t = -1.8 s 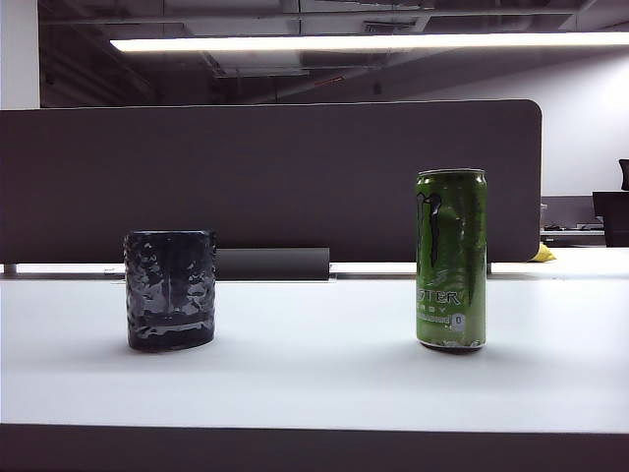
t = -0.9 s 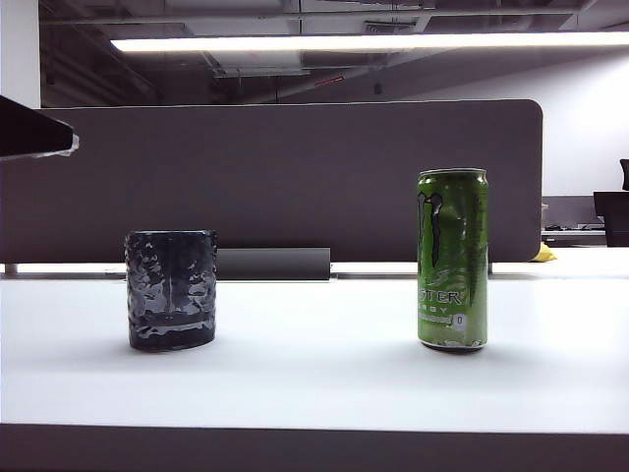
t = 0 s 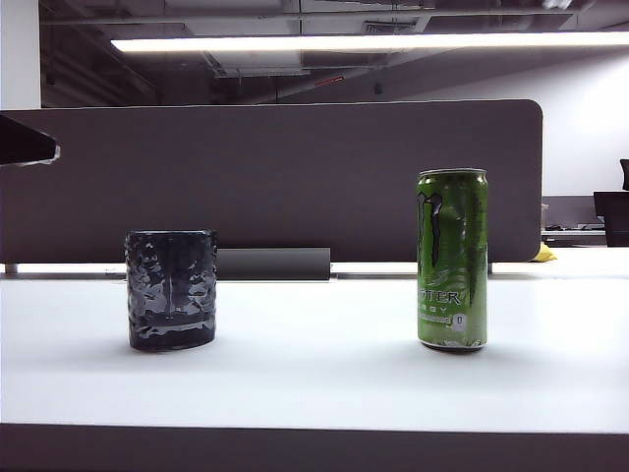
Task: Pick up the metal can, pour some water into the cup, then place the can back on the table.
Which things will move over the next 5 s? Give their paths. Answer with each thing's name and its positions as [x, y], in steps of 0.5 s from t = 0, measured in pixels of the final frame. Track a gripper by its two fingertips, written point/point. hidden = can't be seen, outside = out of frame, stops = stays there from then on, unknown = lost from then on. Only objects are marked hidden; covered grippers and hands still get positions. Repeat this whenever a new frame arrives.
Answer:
green Monster energy can: [451, 261] [451, 261] [451, 261] [451, 261] [451, 261] [451, 261] [450, 261] [447, 261] [447, 260] [438, 250] [416, 223]
robot's left gripper: [46, 148]/[46, 148] [22, 156]/[22, 156] stops
robot's right gripper: outside [393, 120]/[475, 146] [383, 182]/[466, 202] [371, 221]/[454, 241] [370, 212]/[452, 233] [370, 212]/[452, 233] [370, 213]/[452, 233] [381, 217]/[443, 232] [381, 217]/[443, 231] [379, 211]/[440, 225] [358, 188]/[416, 205]

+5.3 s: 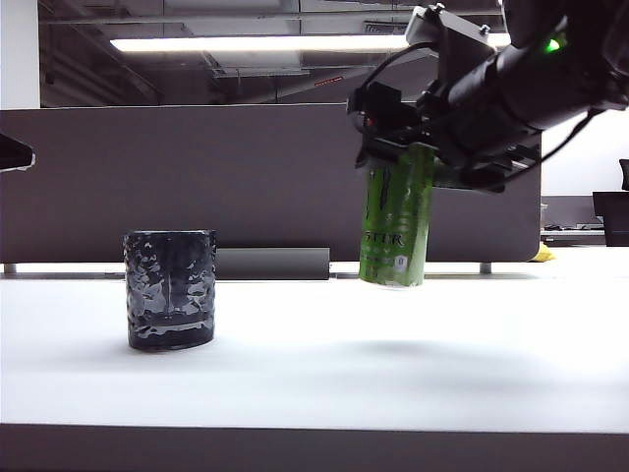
green Monster energy can: [398, 202] [372, 177] [346, 153] [334, 136] [310, 137] [264, 142] [256, 173] [256, 189] [255, 194] [258, 192] [261, 193]
robot's left gripper: [22, 156]/[22, 156] [22, 156]/[22, 156] [22, 156]/[22, 156] [22, 156]/[22, 156] outside outside outside stops
robot's right gripper: [338, 156]/[394, 176] [293, 133]/[351, 153] [279, 112]/[334, 127] [273, 84]/[328, 99] [246, 89]/[299, 98] [187, 105]/[240, 103] [180, 133]/[231, 124] [179, 166]/[226, 148] [171, 168]/[211, 141] [185, 189]/[219, 155] [192, 203]/[218, 164]

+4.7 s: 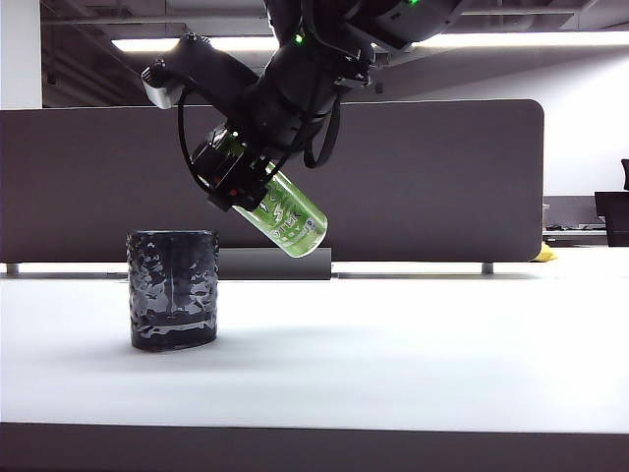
green Monster energy can: [259, 193] [262, 193] [247, 186] [236, 179] [234, 176] stops
robot's right gripper: [187, 192]/[218, 156] [196, 205]/[220, 164] [168, 191]/[190, 146] [170, 197]/[186, 148] [170, 192]/[183, 142] [173, 193]/[181, 141] stops

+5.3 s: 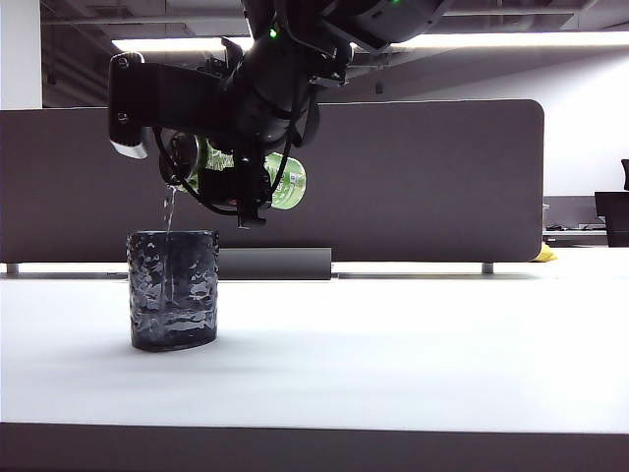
green Monster energy can: [233, 171] [233, 171] [233, 171] [233, 170] [233, 169] [235, 167] [241, 170] [254, 170] [286, 162] [330, 196] [405, 208]
robot's right gripper: [176, 194]/[176, 139] [176, 194]/[176, 139] [176, 194]/[176, 139] [176, 193]/[176, 138] [176, 192]/[176, 137] [173, 188]/[180, 135] [171, 176]/[194, 130] [181, 153]/[226, 129] [217, 132]/[266, 125] [264, 163]/[313, 165] [351, 170]/[402, 179]

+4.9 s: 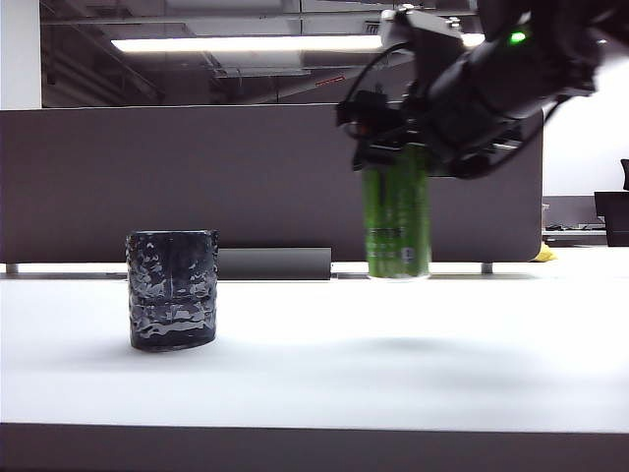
green Monster energy can: [395, 196] [428, 238] [452, 262] [449, 261] [443, 261] stops
robot's right gripper: [334, 158]/[383, 167] [377, 212]/[431, 225] [384, 210]/[437, 217] [377, 217]/[432, 225] [363, 197]/[440, 211] [387, 61]/[465, 92] outside outside outside outside outside

